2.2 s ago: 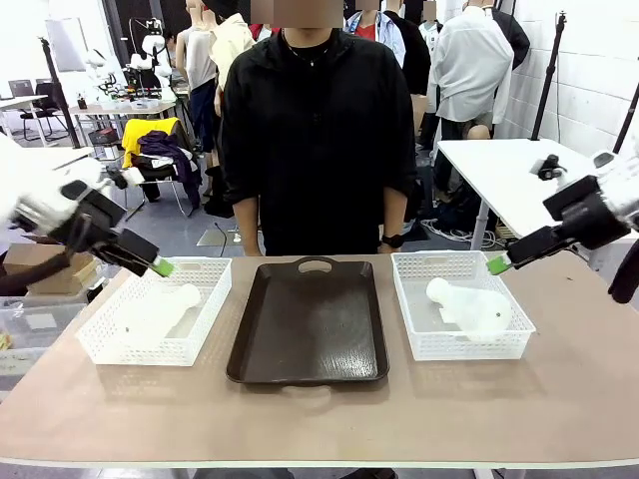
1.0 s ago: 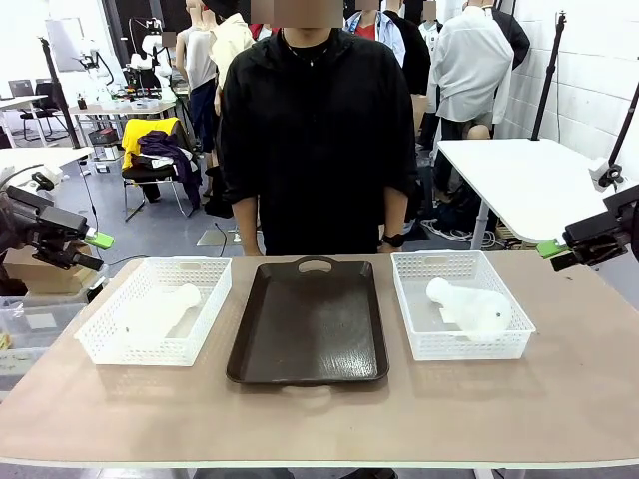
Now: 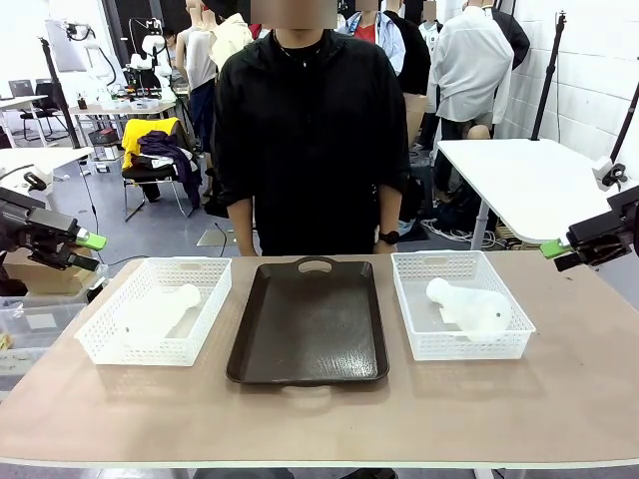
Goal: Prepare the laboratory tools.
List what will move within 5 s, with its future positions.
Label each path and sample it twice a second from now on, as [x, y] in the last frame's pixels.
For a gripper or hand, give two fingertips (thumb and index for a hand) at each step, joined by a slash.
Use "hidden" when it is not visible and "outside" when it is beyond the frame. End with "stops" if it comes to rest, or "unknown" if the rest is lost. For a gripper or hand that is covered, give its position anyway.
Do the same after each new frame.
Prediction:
hand on the right: [370, 266]/[375, 281] [365, 266]/[370, 281] [370, 244]/[391, 258] [378, 224]/[415, 237] [379, 228]/[417, 241] [381, 233]/[419, 245] [381, 236]/[419, 248] [381, 236]/[418, 247] stops
robot's right gripper: [556, 268]/[543, 254] [553, 269]/[541, 255] [552, 270]/[539, 256] [552, 270]/[540, 256] [552, 270]/[540, 256] [552, 270]/[540, 256] [559, 255]/[542, 246] [515, 194]/[493, 215] [456, 219]/[438, 248] [457, 244]/[437, 269] [446, 262]/[424, 283]

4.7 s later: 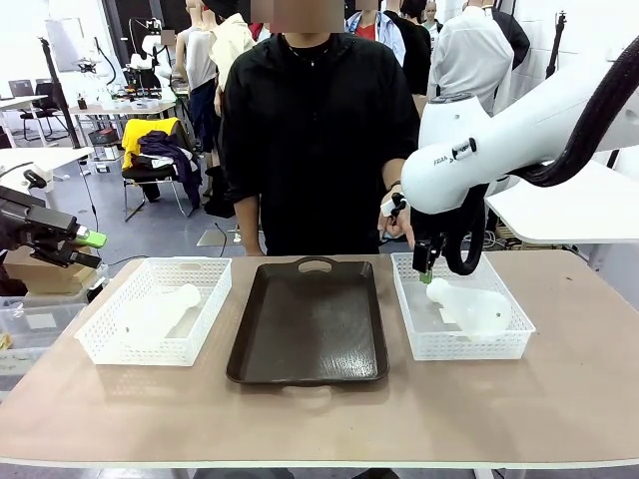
hand on the right: [380, 237]/[413, 249] [380, 238]/[413, 249] [380, 238]/[411, 250] [380, 238]/[409, 251] [380, 238]/[408, 251] [381, 238]/[409, 251] [381, 238]/[409, 251] [382, 238]/[409, 251] [382, 237]/[409, 251] [372, 232]/[396, 244] [327, 239]/[337, 258]
robot's right gripper: [450, 254]/[429, 277] [446, 269]/[424, 289] [444, 274]/[423, 294] [452, 277]/[429, 294] [453, 284]/[430, 299] [453, 286]/[431, 301] [447, 291]/[432, 301] stops

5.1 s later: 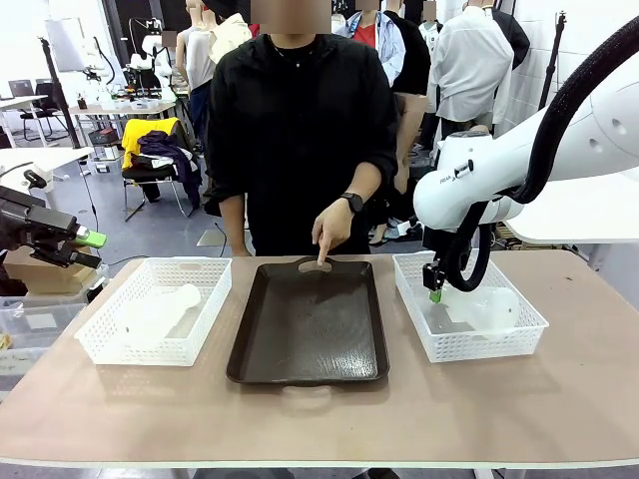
translucent white conical flask: [480, 305] [480, 305] [480, 305] [488, 297] [507, 276] [510, 244] [461, 206] [386, 222] [332, 251] [318, 271] [313, 289]
robot's right gripper: [449, 291]/[435, 301] [449, 291]/[435, 301] [449, 291]/[435, 301] [449, 291]/[435, 301] [465, 267]/[450, 277] [480, 219]/[464, 231] [426, 173]/[412, 190] [351, 192]/[338, 209] [298, 221]/[285, 237] [274, 264]/[264, 282] [277, 274]/[268, 291]

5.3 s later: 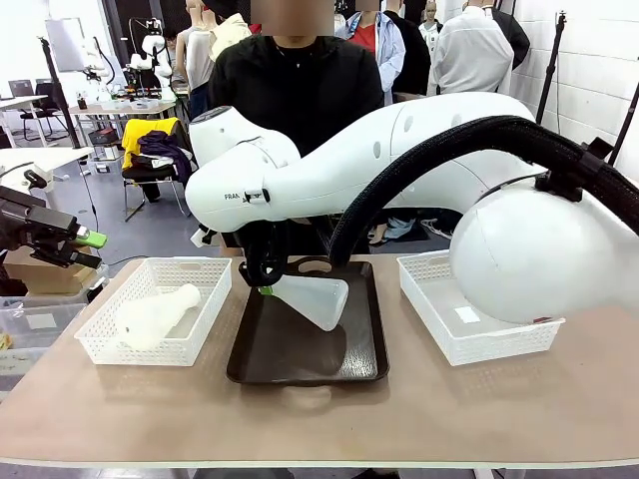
translucent white conical flask: [310, 299] [309, 300] [309, 300] [309, 300] [309, 300] [309, 300] [309, 300] [317, 274] [321, 254] [310, 254] [300, 251]
hand on the left: [253, 272]/[248, 287] [249, 272]/[245, 287] [257, 272]/[252, 287] [262, 271]/[257, 286] [259, 272]/[254, 287] [254, 272]/[249, 287] [251, 272]/[246, 287] [259, 271]/[254, 286] [266, 269]/[261, 284] stops
hand on the right: [312, 233]/[318, 250] [318, 226]/[324, 243] [333, 227]/[339, 243] [347, 235]/[353, 249] [356, 251]/[362, 265] [362, 261]/[367, 276] [367, 264]/[372, 279] [372, 266]/[377, 281] stops
robot's right gripper: [276, 274]/[268, 292] [276, 275]/[267, 292] [276, 275]/[267, 292] [276, 275]/[267, 292] [276, 275]/[267, 292] [276, 275]/[267, 292] [276, 275]/[267, 292] [277, 267]/[269, 285] [297, 215]/[287, 232] [291, 219]/[280, 235] [290, 211]/[277, 226]

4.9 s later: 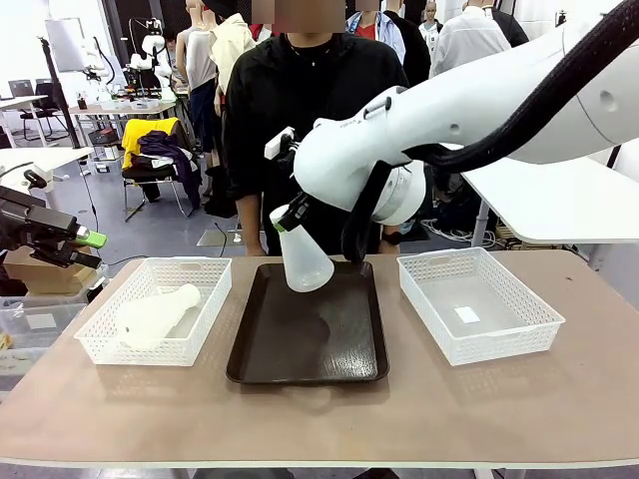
translucent white conical flask: [302, 252] [303, 255] [306, 258] [304, 263] [301, 269] stops
hand on the left: [269, 268]/[264, 283] [269, 268]/[264, 283] [270, 268]/[265, 283] [270, 268]/[265, 283] [270, 268]/[265, 283] [268, 268]/[263, 283] [267, 268]/[262, 283] [267, 268]/[262, 283] [268, 265]/[262, 280] [220, 243]/[183, 259] [221, 239]/[186, 258]
hand on the right: [376, 267]/[381, 282] [376, 267]/[381, 282] [376, 267]/[381, 282] [376, 267]/[381, 282] [376, 267]/[381, 282] [376, 267]/[381, 282] [376, 267]/[381, 282] [376, 267]/[381, 282] [375, 267]/[380, 282] [368, 265]/[373, 280] [363, 262]/[368, 277]
robot's right gripper: [292, 213]/[279, 229] [292, 216]/[280, 229] [304, 218]/[292, 230] [302, 222]/[290, 234] [300, 230]/[288, 242] [309, 233]/[292, 248] [317, 229]/[298, 249] [321, 230]/[301, 249] [320, 230]/[301, 249] [320, 230]/[301, 249] [382, 202]/[367, 225]

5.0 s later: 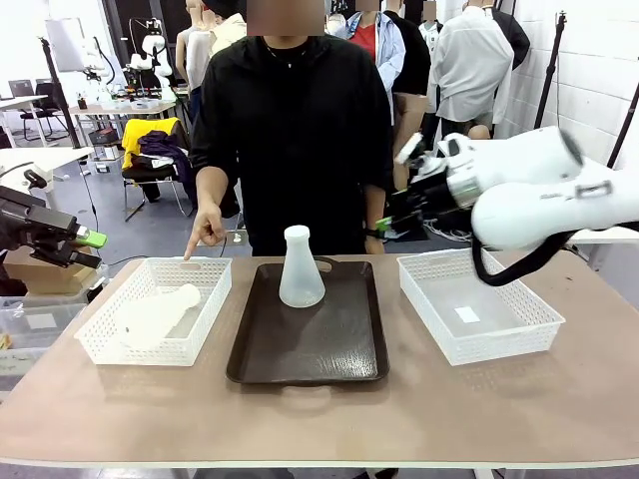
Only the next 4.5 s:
hand on the right: [363, 262]/[368, 277] [363, 264]/[368, 279] [368, 266]/[373, 281] [373, 267]/[378, 282] stops
robot's left gripper: [103, 244]/[99, 264] [104, 244]/[100, 264] [104, 244]/[100, 264] [135, 205]/[122, 210] [177, 254]/[159, 235] [175, 297]/[158, 274] [190, 300]/[171, 281] [200, 303]/[179, 285] [199, 311]/[177, 296] [199, 310]/[177, 295]
robot's right gripper: [382, 202]/[367, 225] [450, 193]/[433, 214] [461, 190]/[441, 208] stops

